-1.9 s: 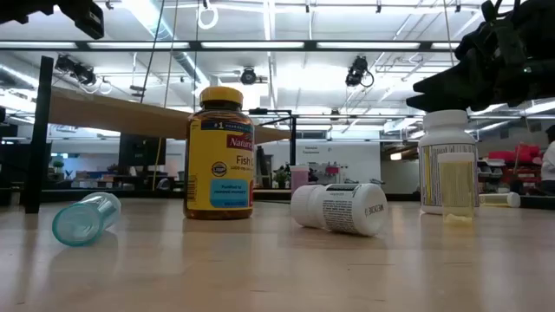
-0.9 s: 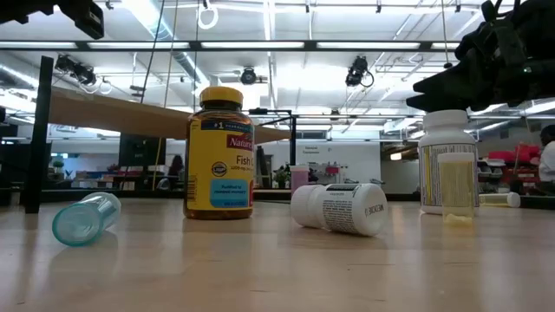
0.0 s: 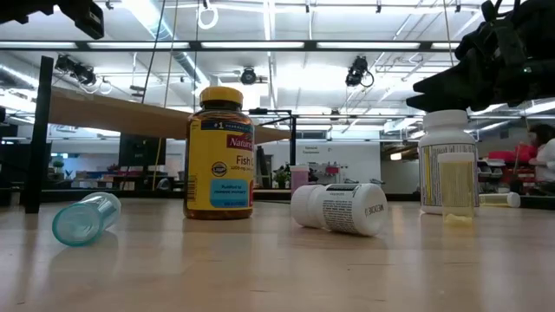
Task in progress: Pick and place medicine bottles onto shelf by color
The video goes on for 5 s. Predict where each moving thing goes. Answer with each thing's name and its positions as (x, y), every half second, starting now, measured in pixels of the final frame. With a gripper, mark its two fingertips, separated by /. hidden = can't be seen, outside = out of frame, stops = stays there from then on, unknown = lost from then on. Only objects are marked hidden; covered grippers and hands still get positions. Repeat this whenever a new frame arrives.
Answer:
yellow fish oil bottle: (219, 155) (219, 155) (219, 155) (219, 155) (219, 155) (219, 155) (219, 155) (220, 155) (220, 156) (221, 157) (226, 128)
robot's left gripper: outside outside outside outside outside (219, 34)/(217, 11) (235, 90)/(240, 74) (223, 122)/(228, 112) (223, 130)/(229, 121) (228, 131)/(234, 124) (234, 129)/(241, 124)

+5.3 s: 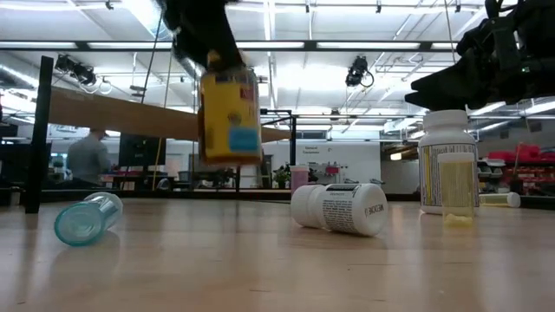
yellow fish oil bottle: (229, 110) (200, 64) (166, 49) (126, 60) (100, 63) (98, 70) (93, 73) (88, 72) stops
robot's left gripper: (232, 87)/(238, 75) (198, 36)/(202, 17) (162, 46)/(167, 34) (131, 48)/(138, 38) (108, 53)/(119, 48) (105, 57)/(122, 54) (94, 66)/(111, 64) (90, 65)/(108, 62) (89, 65)/(109, 61) (101, 47)/(122, 40) (162, 3)/outside

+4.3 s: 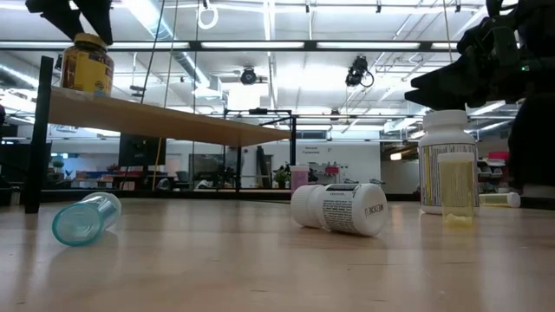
large white medicine bottle: (447, 163) (447, 163) (447, 163) (448, 163) (448, 163) (449, 163) (439, 148) (398, 99) (332, 63) (282, 71) (253, 87)
robot's left gripper: (92, 58)/(113, 53) (139, 24)/(156, 9) outside outside outside (204, 13)/outside (217, 16)/(235, 7) outside outside outside outside
robot's right gripper: (408, 86)/(403, 98) (408, 86)/(403, 98) (411, 89)/(404, 102) (415, 104)/(404, 116) (431, 123)/(413, 138) (430, 125)/(414, 139) (421, 110)/(410, 122) (383, 56)/(380, 69) (312, 31)/(317, 45) (261, 39)/(268, 51) (235, 59)/(244, 69)

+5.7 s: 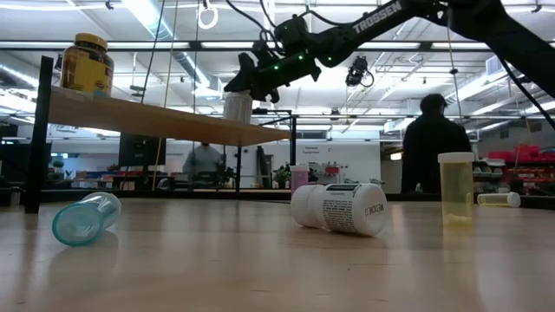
large white medicine bottle: (238, 108) (216, 96) (202, 81) (188, 65) (185, 71) (190, 80) (197, 85) stops
robot's left gripper: outside outside outside outside outside outside outside outside (185, 3)/outside (187, 56)/(211, 55) (197, 64)/(221, 59)
robot's right gripper: (224, 88)/(233, 96) (199, 68)/(206, 80) (172, 36)/(179, 51) (171, 28)/(180, 43) (168, 34)/(177, 50) (174, 50)/(184, 64) (177, 46)/(189, 65) (213, 51)/(224, 67) (271, 74)/(281, 85) (291, 85)/(301, 95) (292, 86)/(302, 95)

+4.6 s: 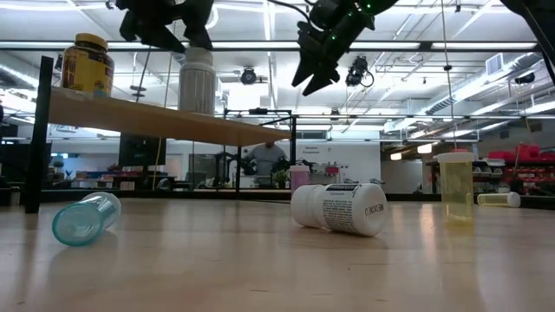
large white medicine bottle: (197, 85) (199, 86) (199, 86) (199, 86) (199, 86) (200, 86) (200, 85) (199, 85) (197, 84) (195, 83) (179, 74)
robot's left gripper: (188, 59)/(213, 56) (198, 65)/(222, 59) (196, 65)/(220, 62) (197, 66)/(220, 64) (200, 62)/(223, 60) (201, 63)/(223, 63) (198, 68)/(220, 66) (199, 59)/(219, 57) (195, 64)/(214, 62) (192, 68)/(210, 65) (189, 69)/(204, 64)

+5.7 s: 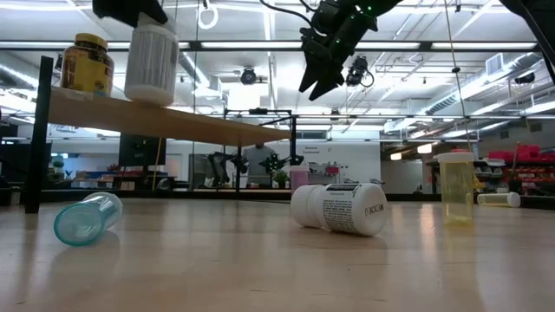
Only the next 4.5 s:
large white medicine bottle: (153, 59) (132, 56) (111, 54) (98, 53) (98, 54) (103, 41) (95, 53) (104, 48) (101, 54) (103, 58)
robot's left gripper: (160, 44)/(167, 33) (134, 37)/(140, 29) (121, 37)/(127, 27) (116, 40)/(122, 31) (114, 40)/(120, 33) (118, 27)/(125, 15) (110, 44)/(115, 36) (114, 35)/(120, 26) (112, 36)/(118, 26) (112, 40)/(117, 30)

